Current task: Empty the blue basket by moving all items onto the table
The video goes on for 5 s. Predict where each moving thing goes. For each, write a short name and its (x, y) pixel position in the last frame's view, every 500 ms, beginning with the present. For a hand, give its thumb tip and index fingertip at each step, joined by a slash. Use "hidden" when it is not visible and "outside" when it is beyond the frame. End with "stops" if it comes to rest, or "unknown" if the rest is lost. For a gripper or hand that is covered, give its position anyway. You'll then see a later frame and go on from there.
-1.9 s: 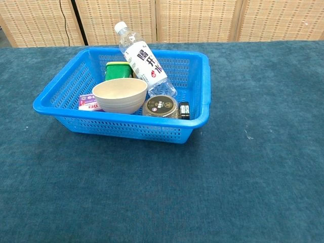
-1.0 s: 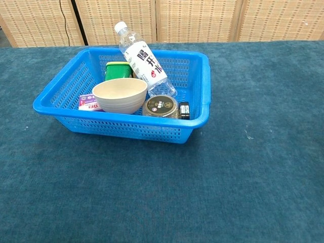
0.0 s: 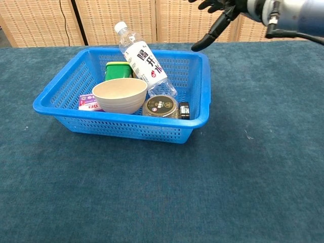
clear water bottle: (147, 62) (147, 62) (147, 62) (142, 55) (145, 18) (239, 3) (260, 25) (234, 55) (216, 72) stops
right robot hand: (193, 49)/(190, 1) (152, 55)/(151, 15) (124, 64)/(128, 25) (114, 46)/(122, 13) outside outside (236, 17)/(243, 0) (224, 29)/(227, 0) (201, 31)/(195, 0) (149, 80)/(120, 23) (135, 108)/(112, 76)

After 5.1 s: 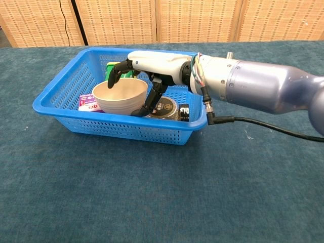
beige bowl: (120, 96) (121, 96) (128, 76) (133, 32) hidden (272, 60) (251, 81) (263, 94) (257, 95) (262, 95) (262, 95)
round jar with black lid: (164, 112) (166, 112) (163, 110) (160, 110) (160, 110) (160, 110) (160, 110) (160, 110) (160, 110) (160, 110) (157, 101)
right robot hand: (132, 114)/(110, 87) (136, 117)/(119, 93) (121, 98)/(114, 68) (171, 35)/(167, 13) (252, 26)/(249, 14) (261, 58)/(255, 28) (224, 55)/(213, 11) (172, 86)/(138, 32) (152, 117)/(120, 72) (166, 121)/(131, 93) (160, 118)/(134, 89)

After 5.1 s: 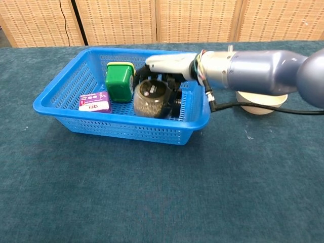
round jar with black lid: (156, 100) (184, 21) (295, 46) (297, 110) (288, 135) (286, 140) stops
green container with yellow lid: (121, 82) (121, 82) (121, 82) (121, 82) (121, 82) (121, 82) (121, 82) (121, 82) (123, 82) (121, 64) (103, 35)
right robot hand: (159, 117)/(135, 89) (181, 42)/(159, 3) (294, 67)/(267, 30) (300, 133)/(265, 97) (291, 113)/(247, 58) outside outside outside outside outside outside
left robot hand: outside outside outside outside outside outside (66, 75)/(102, 15) (93, 90)/(119, 43) (112, 96)/(134, 62) (117, 79)/(134, 46) (102, 51)/(116, 16)

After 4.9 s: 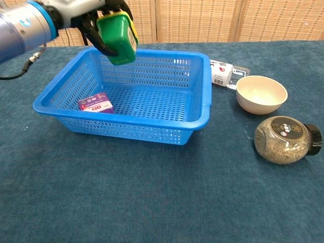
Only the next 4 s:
green container with yellow lid: (118, 38) (42, 24) (47, 75) (46, 76) (46, 76) (46, 76) hidden (46, 76) (46, 76)
purple tissue pack: (96, 106) (96, 106) (96, 106) (104, 106) (104, 106) (104, 106) (120, 99) (81, 44) (27, 51)
blue plastic basket: (127, 96) (127, 96) (127, 96) (135, 96) stops
left robot hand: (117, 54)/(132, 19) (45, 39)/(54, 5) (46, 77)/(59, 35) (83, 89)/(123, 39) (89, 112)/(134, 74) (90, 116)/(133, 96) (110, 112)/(135, 93) (76, 61)/(98, 34) (25, 66)/(37, 41)

